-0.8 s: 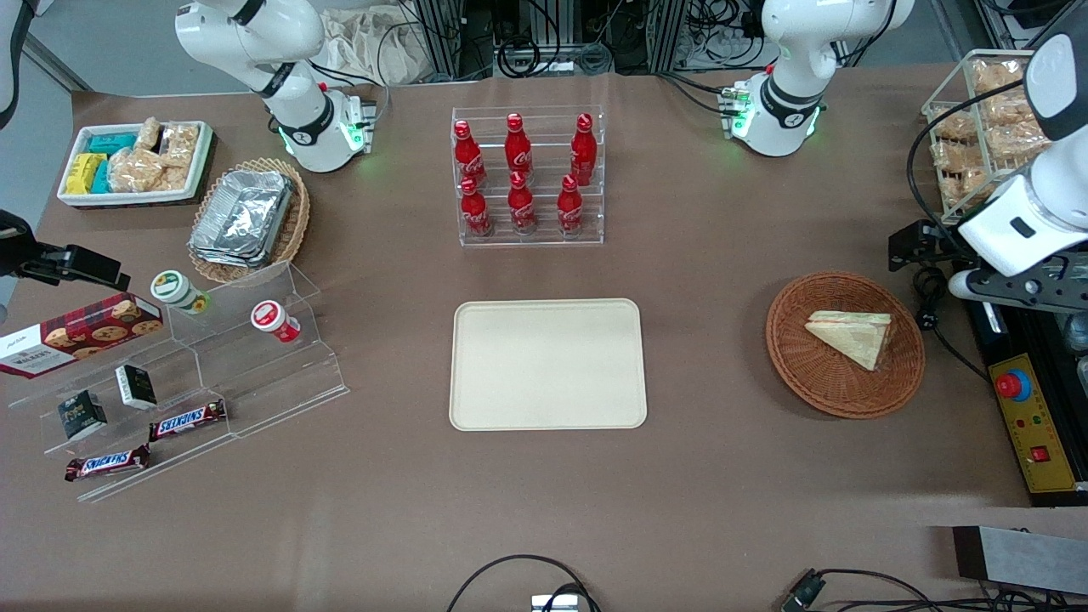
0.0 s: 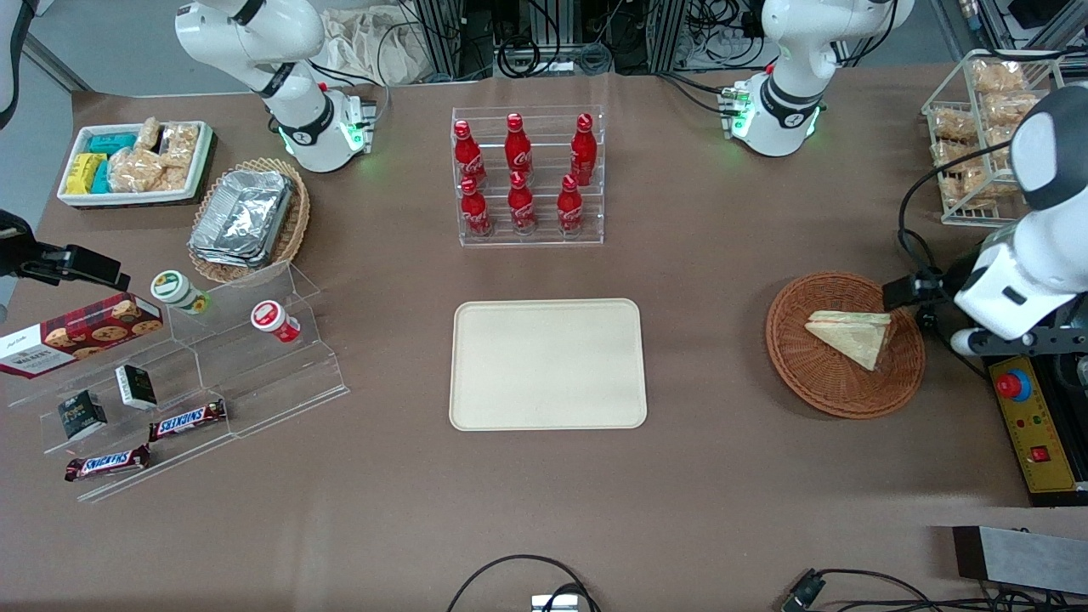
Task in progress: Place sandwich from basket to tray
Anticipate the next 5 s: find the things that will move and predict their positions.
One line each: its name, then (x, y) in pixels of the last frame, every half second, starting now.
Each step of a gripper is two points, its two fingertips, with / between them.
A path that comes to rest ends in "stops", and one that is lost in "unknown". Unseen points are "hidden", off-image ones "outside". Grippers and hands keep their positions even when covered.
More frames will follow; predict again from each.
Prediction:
triangular sandwich: (853, 335) (853, 335) (853, 335) (853, 333) (850, 333) (847, 332) (843, 333) (839, 336) (736, 326) hidden hidden
gripper: (888, 305)/(950, 302) (866, 339)/(911, 313) (861, 349)/(891, 315) (864, 348)/(889, 312) (875, 350)/(904, 312) (853, 343)/(882, 308) (860, 348)/(873, 332) (860, 350)/(868, 342) (767, 334)/(778, 328) (634, 346)/(645, 344) (625, 351)/(637, 350)

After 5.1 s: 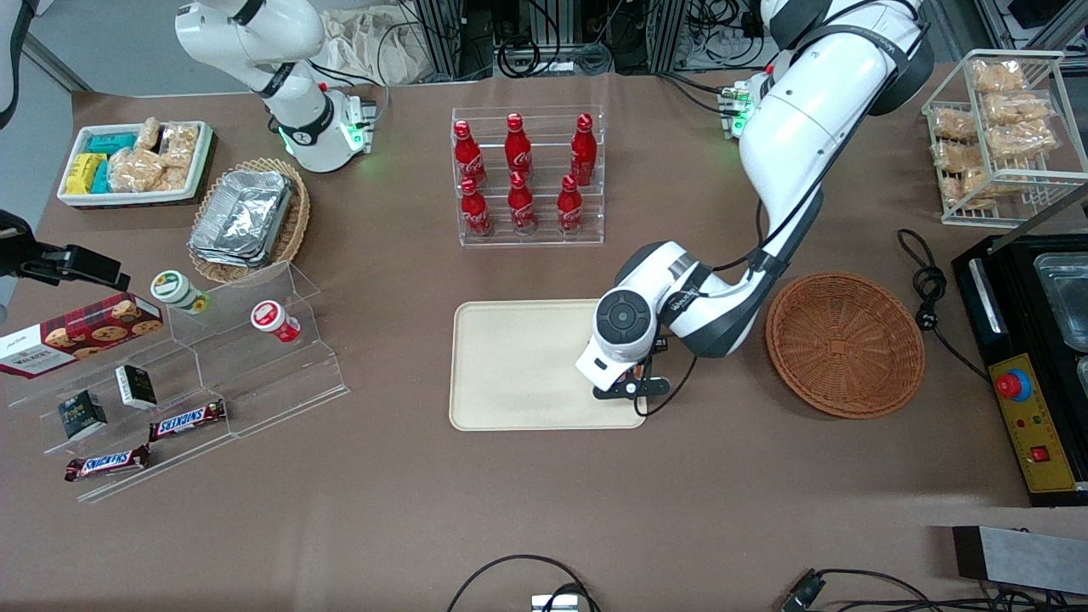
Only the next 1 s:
gripper: (621, 354)/(639, 353) (622, 378)/(674, 370) (724, 349)/(782, 341)

